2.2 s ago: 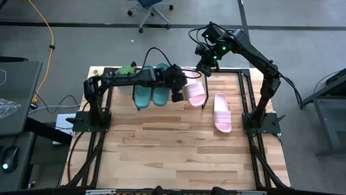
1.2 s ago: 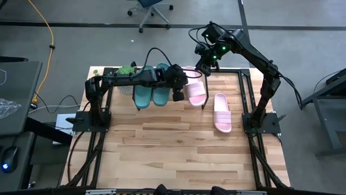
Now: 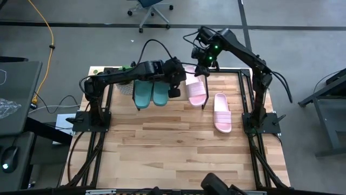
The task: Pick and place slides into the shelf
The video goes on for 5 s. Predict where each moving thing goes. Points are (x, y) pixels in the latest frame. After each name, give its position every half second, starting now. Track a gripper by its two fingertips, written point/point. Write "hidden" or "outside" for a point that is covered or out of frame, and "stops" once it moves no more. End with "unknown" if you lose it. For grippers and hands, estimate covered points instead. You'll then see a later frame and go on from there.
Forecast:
robot's left gripper: (182, 80)/(182, 80) (176, 86)/(176, 86) (169, 85)/(169, 85) (167, 83)/(167, 83) stops
robot's right gripper: (195, 76)/(195, 72) (194, 80)/(194, 76) (194, 82)/(194, 77) (192, 87)/(192, 83) (192, 87)/(193, 83) (192, 85)/(192, 85) (192, 85)/(192, 85) (193, 84)/(193, 84) (194, 81)/(194, 81) stops

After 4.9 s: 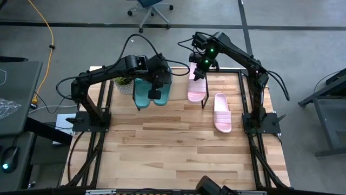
robot's right gripper: (195, 80)/(195, 80) (195, 80)/(195, 79) (195, 79)/(196, 78) (202, 71)/(202, 70) (206, 70)/(207, 69) (217, 95)/(217, 94) (223, 113)/(224, 111) (222, 110)/(223, 108) (224, 112)/(225, 110) stops

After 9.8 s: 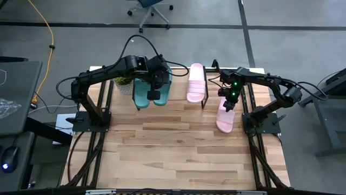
pink slide: (226, 113) (226, 113) (226, 113) (226, 113) (227, 108) (230, 101) (227, 93) (219, 87) (202, 85) (185, 83) (179, 90)
robot's left gripper: (163, 84)/(163, 84) (163, 85)/(163, 85) (162, 85)/(162, 85) (162, 85)/(162, 85) (162, 85)/(162, 85) (162, 85)/(162, 85) (163, 86)/(163, 86) (163, 86)/(163, 86) (160, 86)/(160, 86) (156, 81)/(156, 81) (157, 81)/(157, 81)
robot's right gripper: (226, 112)/(226, 111) (225, 112)/(226, 111) (224, 114)/(225, 112) (224, 114)/(225, 114) (226, 110)/(226, 110) (228, 103)/(228, 103) (228, 92)/(228, 92) (220, 84)/(220, 84) (201, 75)/(201, 75) (187, 82)/(187, 82) (180, 88)/(180, 88)

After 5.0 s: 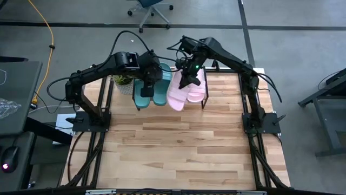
robot's left gripper: (157, 81)/(157, 81) (157, 81)/(157, 81) (158, 80)/(158, 80) (159, 80)/(159, 80) (159, 81)/(159, 81) (164, 88)/(164, 88) (164, 91)/(164, 91) (166, 92)/(166, 92) (162, 91)/(162, 91) (156, 85)/(156, 85) (156, 86)/(156, 86)
robot's right gripper: (180, 88)/(180, 88) (179, 89)/(179, 89) (182, 86)/(182, 86) (181, 87)/(181, 87) (180, 86)/(180, 84) (180, 85)/(181, 83) (180, 82)/(180, 80) (188, 76)/(189, 74) (186, 88)/(187, 85) (187, 81)/(188, 78) (185, 80)/(187, 77)

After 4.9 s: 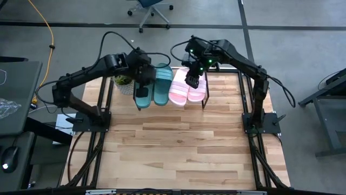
robot's left gripper: (156, 82)/(156, 82) (157, 85)/(157, 85) (158, 88)/(158, 88) (160, 91)/(160, 91) (159, 93)/(159, 93) stops
robot's right gripper: (185, 81)/(186, 77) (184, 78)/(184, 75) (178, 88)/(179, 85) (178, 97)/(180, 94) (180, 99)/(181, 96) (184, 99)/(185, 96) (179, 99)/(180, 96) (182, 101)/(184, 98) (184, 101)/(185, 98) (180, 100)/(182, 97) (181, 87)/(184, 84)

